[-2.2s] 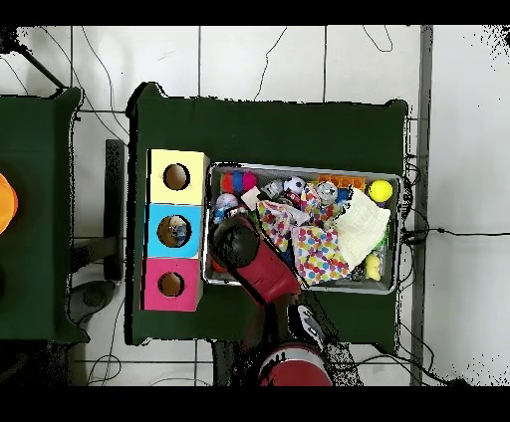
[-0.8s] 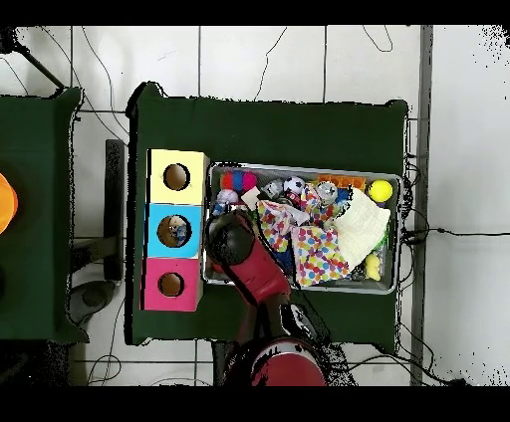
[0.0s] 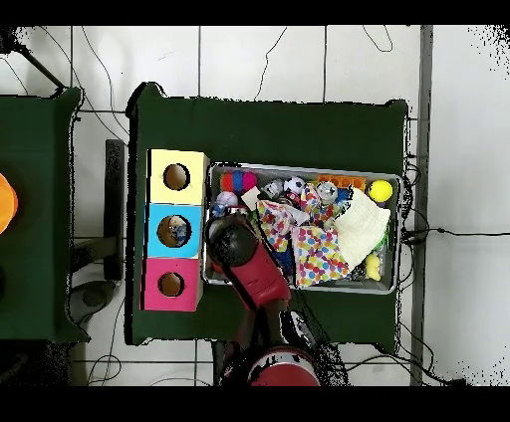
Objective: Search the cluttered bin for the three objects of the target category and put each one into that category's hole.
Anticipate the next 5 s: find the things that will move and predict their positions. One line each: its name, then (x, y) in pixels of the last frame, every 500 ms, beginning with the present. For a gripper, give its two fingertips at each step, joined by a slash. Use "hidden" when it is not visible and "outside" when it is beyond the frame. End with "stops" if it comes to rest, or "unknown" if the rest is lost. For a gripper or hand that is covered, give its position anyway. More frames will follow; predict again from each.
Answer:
blue and silver drink can: (222, 214) (222, 214) (222, 214) (222, 215) (219, 217) (215, 221) (217, 222) (232, 220) (218, 217) (194, 218) (184, 215)
gripper: (241, 213)/(241, 228) (244, 222)/(244, 223) (244, 221)/(244, 222) (244, 221)/(244, 222) (243, 220)/(243, 221) (238, 226)/(238, 227) (244, 227)/(244, 228) (260, 224)/(261, 225) (252, 222)/(252, 223) (224, 220)/(225, 221) (215, 215)/(216, 217)

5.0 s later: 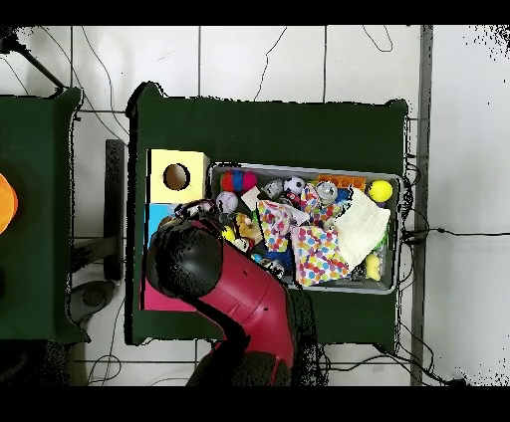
blue and silver drink can: (184, 215) (184, 215) (186, 212) (183, 205) (182, 198) (182, 189) (182, 191) (183, 201) (183, 216) (181, 225) (178, 226)
gripper: (215, 216)/(215, 217) (217, 216)/(217, 217) (218, 216)/(218, 217) (217, 209)/(217, 210) (214, 204)/(215, 205) (216, 193)/(216, 195) (214, 195)/(215, 196) (214, 203)/(214, 204) (215, 218)/(215, 219) (214, 229)/(214, 230) (213, 226)/(213, 227)

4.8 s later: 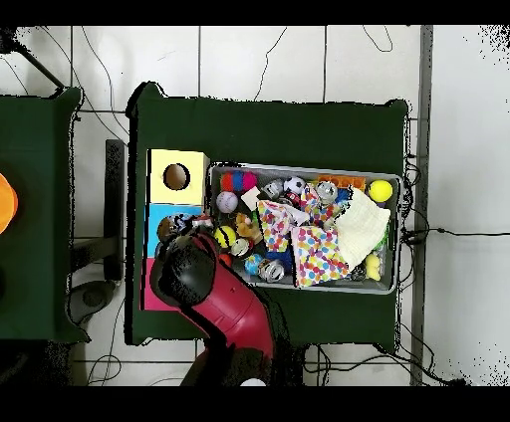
gripper: (213, 227)/(213, 228) (208, 225)/(208, 226) (195, 232)/(195, 232) (195, 226)/(198, 240) (197, 229)/(201, 244) (196, 238)/(200, 254) (181, 255)/(186, 273) (174, 241)/(177, 251) (179, 238)/(179, 238) (180, 232)/(180, 232) (188, 221)/(188, 221)

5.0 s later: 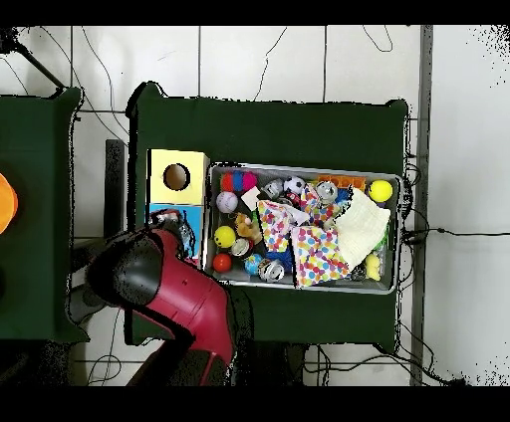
gripper: (188, 221)/(188, 221) (187, 226)/(187, 226) (181, 234)/(181, 234) (176, 233)/(176, 233) (182, 235)/(182, 235) (183, 236)/(183, 236) (176, 241)/(176, 241) (202, 226)/(202, 226) (253, 209)/(253, 209) (281, 205)/(281, 205) (276, 201)/(276, 201)

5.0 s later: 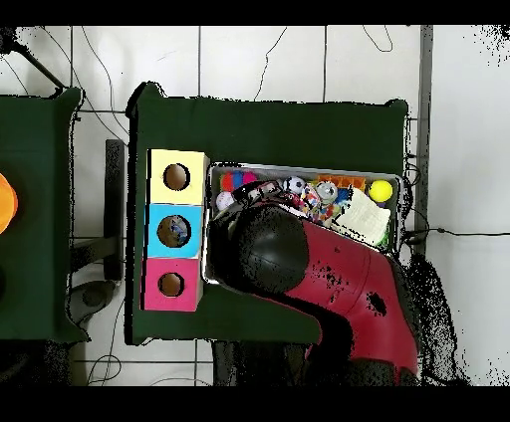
gripper: (276, 201)/(276, 201) (268, 186)/(268, 186) (285, 174)/(285, 174) (292, 175)/(292, 175) (288, 174)/(288, 174) (315, 162)/(315, 162) (347, 150)/(347, 150) (356, 159)/(356, 159) (355, 174)/(355, 174) (364, 182)/(364, 182) (370, 183)/(370, 183)

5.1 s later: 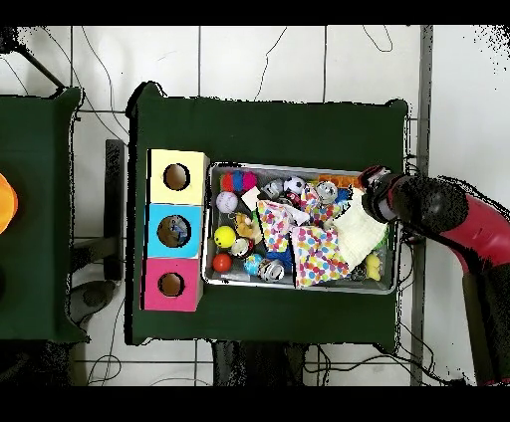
cream cloth: (360, 227) (360, 227) (359, 228) (358, 230) (350, 238) (336, 247) (320, 252) (303, 256) (297, 256) stops
folded polka-dot cloth: (319, 256) (319, 256) (319, 256) (319, 256) (315, 259) (307, 267) (290, 268) (268, 265) (262, 266) stops
crumpled polka-dot cloth: (279, 224) (279, 224) (279, 224) (279, 224) (278, 224) (277, 223) (271, 220) (262, 218) stops
blue globe ball: (255, 264) (255, 264) (255, 264) (255, 264) (255, 264) (254, 264) (247, 264) (241, 264) hidden hidden hidden
gripper: (369, 183)/(369, 183) (364, 191)/(364, 191) (366, 198)/(366, 198) (376, 204)/(376, 204) (372, 227)/(372, 227) (348, 237)/(348, 237) (327, 245)/(327, 245) (308, 254)/(308, 254) (297, 258)/(297, 258) (298, 258)/(298, 258) (302, 259)/(302, 259)

